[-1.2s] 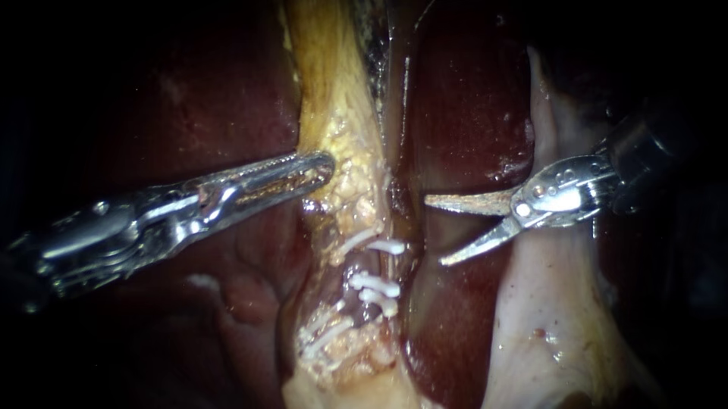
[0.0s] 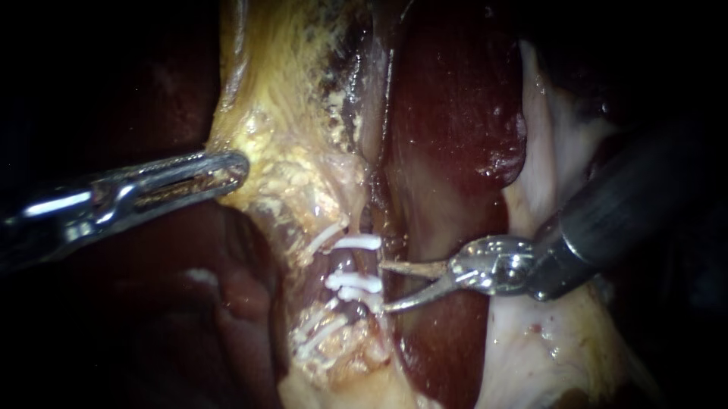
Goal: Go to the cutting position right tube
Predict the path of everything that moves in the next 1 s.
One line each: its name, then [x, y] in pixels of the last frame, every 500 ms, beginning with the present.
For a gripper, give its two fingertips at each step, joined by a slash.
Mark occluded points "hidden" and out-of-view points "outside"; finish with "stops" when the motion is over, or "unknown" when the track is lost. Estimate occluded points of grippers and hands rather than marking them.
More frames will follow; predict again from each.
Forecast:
right gripper: [380, 264]/[384, 309] [362, 252]/[355, 292] [345, 259]/[336, 295]

